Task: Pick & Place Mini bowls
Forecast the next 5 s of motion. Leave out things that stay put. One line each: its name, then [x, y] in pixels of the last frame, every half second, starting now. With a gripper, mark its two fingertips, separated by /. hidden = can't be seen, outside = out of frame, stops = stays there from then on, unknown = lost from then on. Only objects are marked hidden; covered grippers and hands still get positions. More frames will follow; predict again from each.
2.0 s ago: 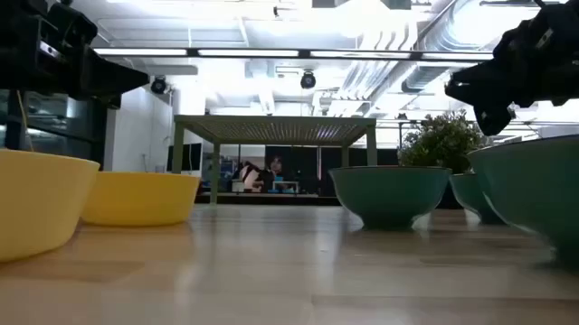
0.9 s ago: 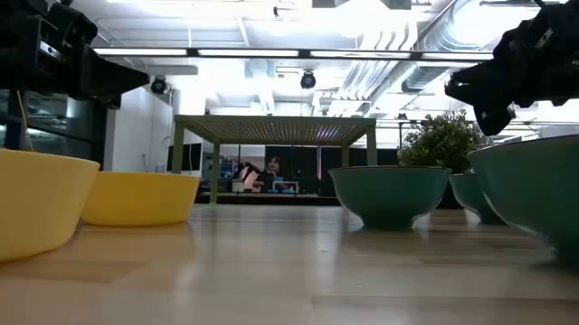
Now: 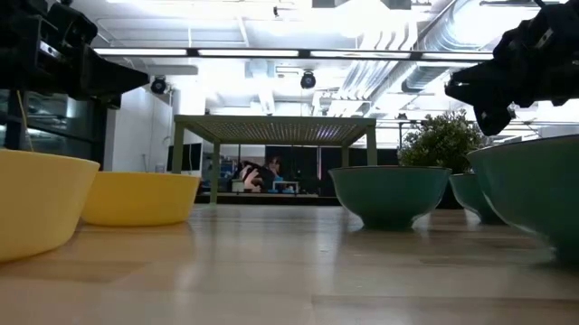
robot's right gripper: [452, 79]/[446, 90] [452, 79]/[446, 90] [452, 79]/[446, 90] [452, 79]/[446, 90] [452, 79]/[446, 90] [452, 79]/[446, 90] [454, 77]/[447, 89] [459, 69]/[454, 81] [460, 77]/[458, 88] [489, 102]/[481, 109] [494, 137]/[481, 139]

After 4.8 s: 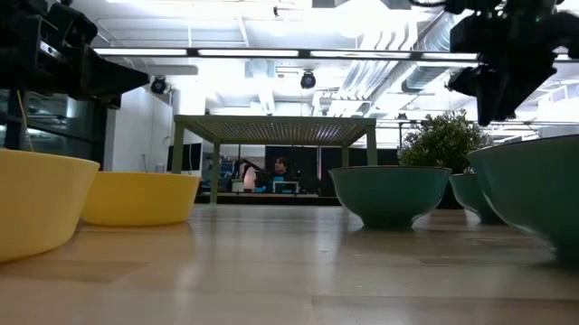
robot's right gripper: [496, 122]/[482, 126] [493, 153]/[481, 156] [496, 163]/[499, 166] [509, 162]/[517, 165] [515, 176]/[523, 179] [514, 181]/[521, 183] [516, 182]/[522, 184] [515, 183]/[522, 184] [517, 183]/[521, 184] [521, 183]/[521, 183] [515, 166]/[515, 166]

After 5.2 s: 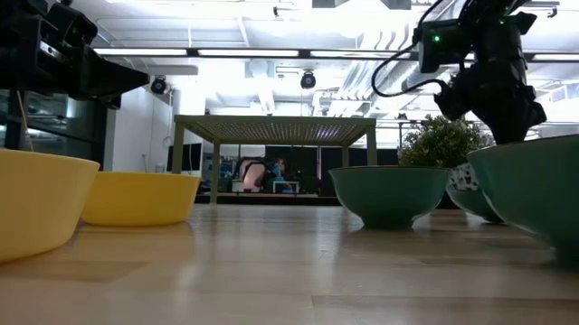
green mini bowl with patterned interior: [490, 190] [478, 175] [438, 136] [398, 97] [387, 95] [418, 148] [443, 191] stops
robot's right gripper: [509, 160]/[509, 160] [496, 141]/[496, 141] [465, 111]/[465, 111] [422, 59]/[422, 59] [375, 47]/[375, 47] [387, 63]/[387, 63] [429, 99]/[429, 99] [459, 134]/[459, 134] [464, 161]/[480, 166] [468, 182]/[485, 187] [469, 189]/[479, 192]

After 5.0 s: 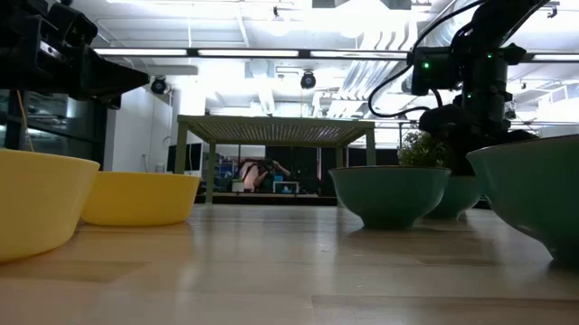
green mini bowl with patterned interior: [444, 194] [444, 195] [450, 193] [438, 147] [399, 84] [351, 67] [331, 88] [331, 104] [329, 110] stops
robot's right gripper: [469, 189]/[479, 192] [473, 189]/[473, 189] [476, 181]/[476, 181] [461, 138]/[461, 138] [418, 77]/[418, 77] [371, 73]/[371, 73] [351, 98]/[351, 98] [352, 107]/[352, 107] [351, 112]/[352, 113] [347, 110]/[353, 115] [359, 90]/[365, 96]

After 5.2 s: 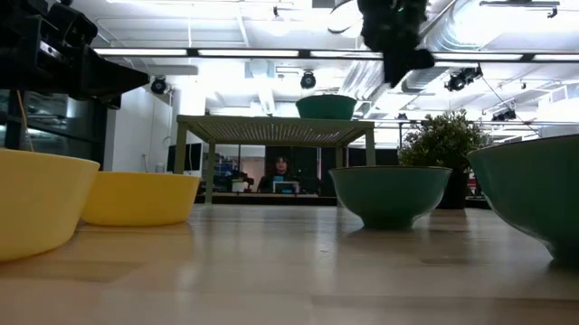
robot's right gripper: [387, 85]/[392, 89] [448, 72]/[451, 76] [563, 87]/[562, 93] outside outside outside outside outside outside outside outside

